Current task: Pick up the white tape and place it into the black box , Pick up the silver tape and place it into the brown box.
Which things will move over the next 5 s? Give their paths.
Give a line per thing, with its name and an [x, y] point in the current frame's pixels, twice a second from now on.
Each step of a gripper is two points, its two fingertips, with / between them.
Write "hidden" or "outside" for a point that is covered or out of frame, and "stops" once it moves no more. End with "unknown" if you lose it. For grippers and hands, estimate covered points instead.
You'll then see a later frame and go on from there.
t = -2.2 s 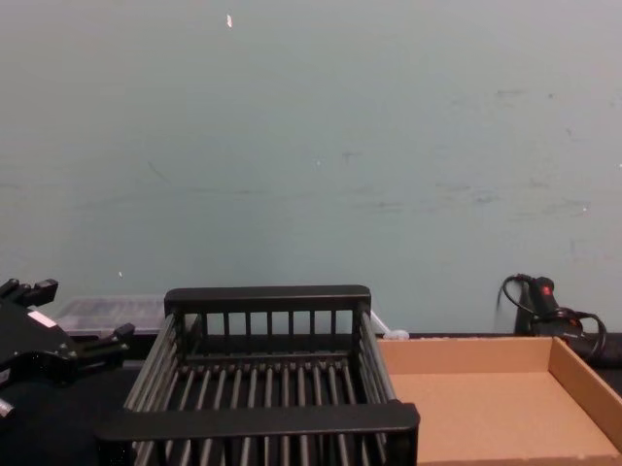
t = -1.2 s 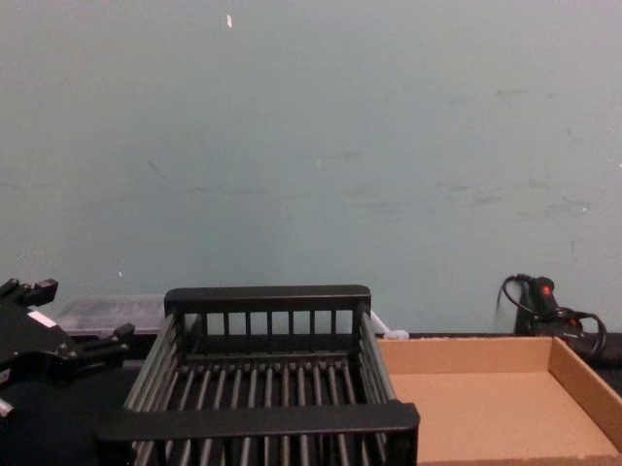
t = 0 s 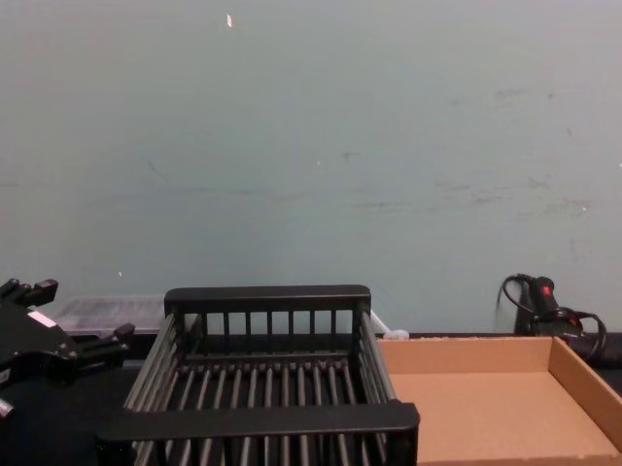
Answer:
white tape roll: hidden hidden hidden hidden hidden [610, 443] [522, 371] [433, 341] [367, 325] [345, 332] [317, 361]
right gripper: outside outside outside outside outside outside [534, 341]/[539, 331] [448, 311]/[455, 303] [384, 296]/[391, 289] [361, 292]/[371, 282] [354, 296]/[378, 278]

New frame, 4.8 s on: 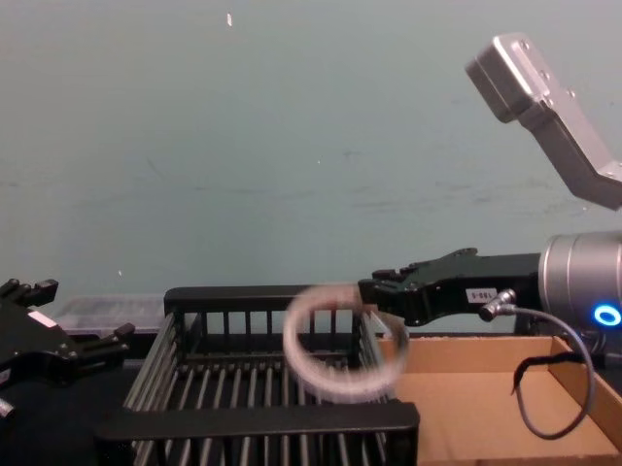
white tape roll: [345, 343] [275, 388] [279, 392] stops
right gripper: [360, 292]/[374, 280] [346, 301]/[385, 275] [338, 307]/[396, 269] [356, 301]/[420, 272] [383, 295]/[443, 266] [423, 311]/[483, 280] [462, 364]/[517, 326] [455, 464]/[504, 414] [476, 464]/[530, 464] outside outside

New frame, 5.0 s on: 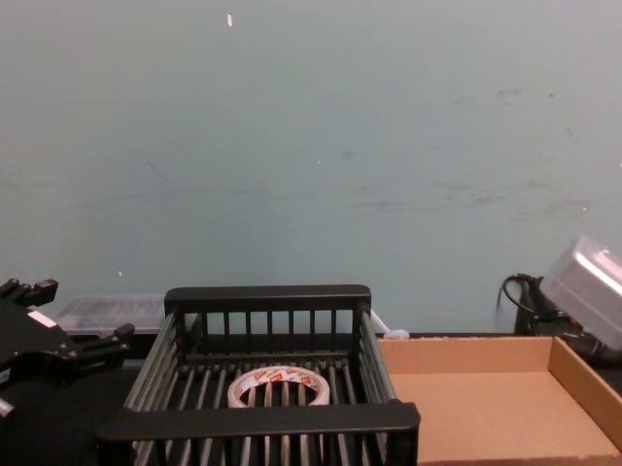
right gripper: outside outside outside outside outside outside outside outside [521, 409]/[535, 394] [521, 397]/[538, 382] [522, 374]/[543, 361]

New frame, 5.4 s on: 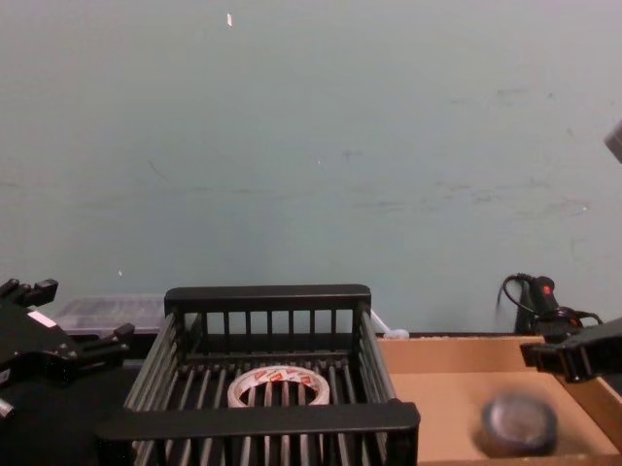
right gripper: [522, 354]/[547, 342] [507, 361]/[560, 334] [514, 336]/[584, 306] [556, 330]/[615, 297] [584, 351]/[620, 312] stops

